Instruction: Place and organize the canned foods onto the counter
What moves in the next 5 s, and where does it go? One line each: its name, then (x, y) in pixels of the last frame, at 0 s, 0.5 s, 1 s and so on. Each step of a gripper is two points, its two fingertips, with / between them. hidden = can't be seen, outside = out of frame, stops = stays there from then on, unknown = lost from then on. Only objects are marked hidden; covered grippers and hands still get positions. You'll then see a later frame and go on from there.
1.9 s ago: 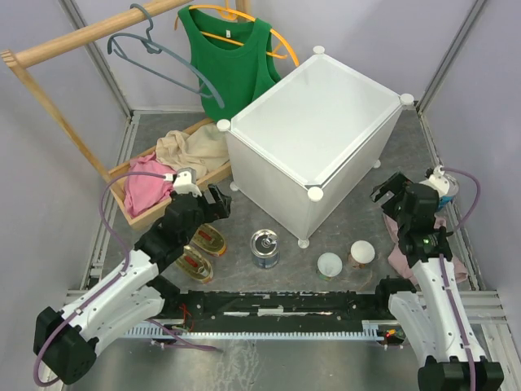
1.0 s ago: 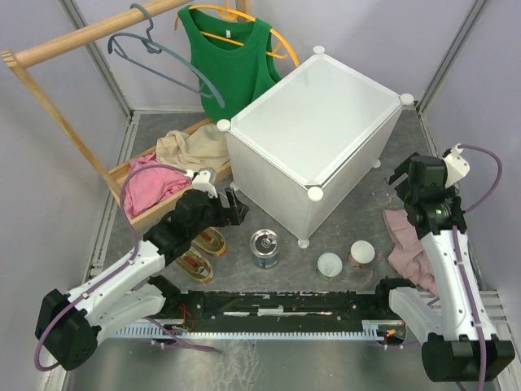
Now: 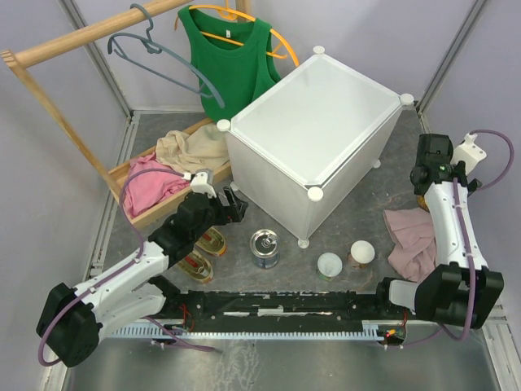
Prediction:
robot's right gripper: (430, 184)/(454, 205) (433, 188)/(453, 209) (434, 179)/(454, 200) (437, 171)/(455, 192) (439, 174)/(457, 194) (439, 176)/(456, 196) (439, 175)/(456, 196) (439, 175)/(455, 197) (439, 174)/(454, 196) (436, 175)/(452, 196) (433, 169)/(452, 190)

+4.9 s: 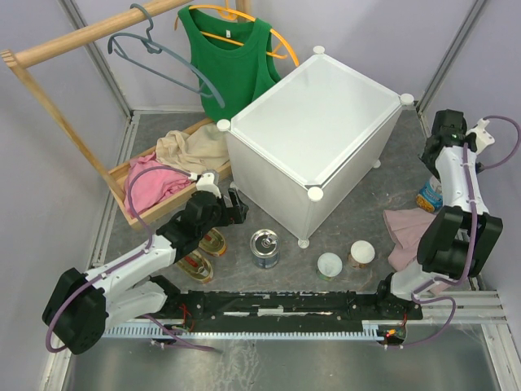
robot's right gripper: (433, 168)/(453, 189) (431, 173)/(451, 195) (430, 177)/(450, 198) (432, 176)/(451, 197) (436, 173)/(453, 193) (435, 176)/(452, 197) stops

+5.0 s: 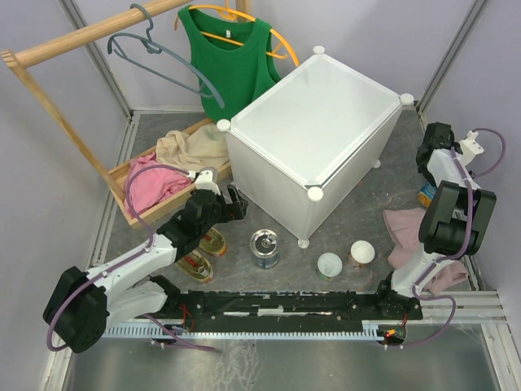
blue-labelled soup can: (437, 191) (424, 189) (411, 188) (414, 190) (424, 178) (429, 154) (419, 134) (402, 108) (379, 88) (360, 85) (352, 82)
robot's right gripper: (432, 178)/(449, 196) (414, 177)/(434, 193) (406, 175)/(428, 192) (411, 174)/(436, 191) (421, 164)/(448, 182) (433, 135)/(462, 156) (423, 117)/(452, 136) (410, 86)/(440, 104) (382, 68)/(413, 80) (361, 66)/(393, 71) (346, 67)/(377, 69)

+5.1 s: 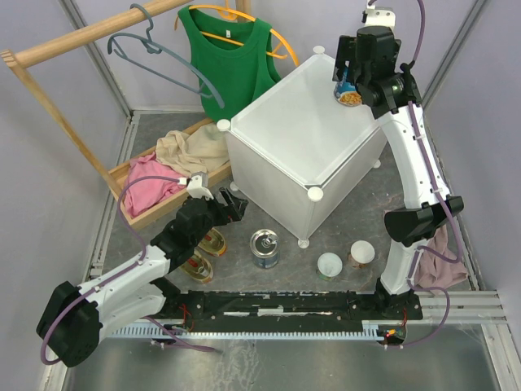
blue-labelled soup can: (351, 81) (352, 81) (352, 81) (352, 81) (352, 81) (352, 80) (352, 80) (351, 79) (346, 78) (340, 77) (340, 77)
robot's right gripper: (345, 67)/(376, 69) (341, 66)/(375, 68) (340, 63)/(374, 66) (345, 58)/(379, 61) (365, 71)/(390, 74) (380, 84)/(380, 84) (371, 91)/(371, 91) (367, 92)/(367, 92) (361, 91)/(361, 91) (356, 86)/(356, 86) (361, 89)/(361, 89)

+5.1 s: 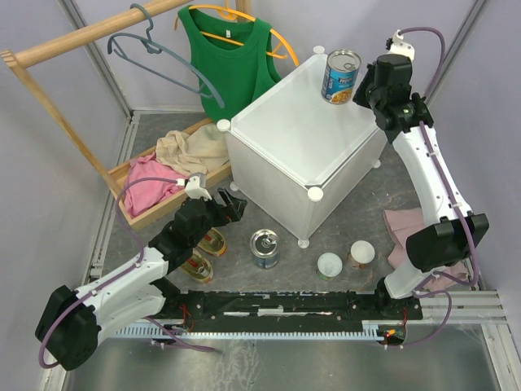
blue-labelled soup can: (340, 77) (337, 75) (331, 71) (329, 70) (329, 70) stops
robot's left gripper: (224, 205)/(245, 201) (224, 205)/(245, 200) (224, 206)/(246, 201) (224, 206)/(246, 201) (224, 207)/(245, 202) (224, 208)/(245, 203) (225, 211)/(246, 206) (237, 215)/(258, 215) (241, 233)/(264, 239) (245, 235)/(269, 244) (251, 237)/(275, 248)
robot's right gripper: (360, 90)/(360, 90) (349, 93)/(349, 93) (345, 86)/(345, 86) (343, 92)/(344, 93) (336, 93)/(337, 93) (327, 91)/(328, 91) (324, 89)/(331, 90) (333, 99)/(357, 104) (351, 124)/(377, 130) (357, 142)/(383, 148) (358, 145)/(384, 151)

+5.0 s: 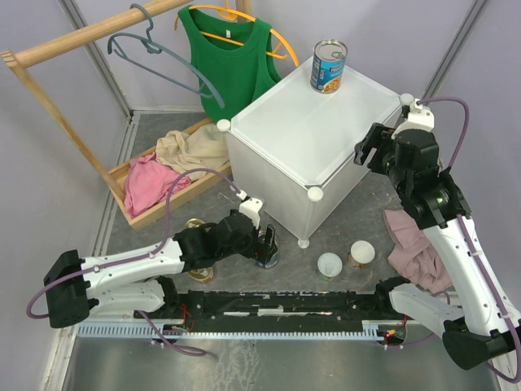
dark can with silver pull-tab lid: (265, 248) (265, 248) (268, 248) (271, 247) (274, 245) (276, 244) (278, 242) (279, 241) (281, 240) (280, 242) (274, 244)
robot's left gripper: (252, 237)/(275, 248) (253, 237)/(277, 250) (256, 238)/(280, 251) (261, 236)/(284, 250) (265, 234)/(289, 247) (270, 232)/(293, 245) (274, 230)/(297, 243) (274, 229)/(298, 241) (275, 229)/(300, 240) (275, 230)/(300, 239) (263, 233)/(288, 243)
robot's right gripper: (358, 146)/(384, 151) (357, 149)/(383, 155) (359, 152)/(385, 157) (361, 154)/(386, 159) (362, 154)/(388, 160) (362, 155)/(388, 160) (362, 155)/(388, 161) stops

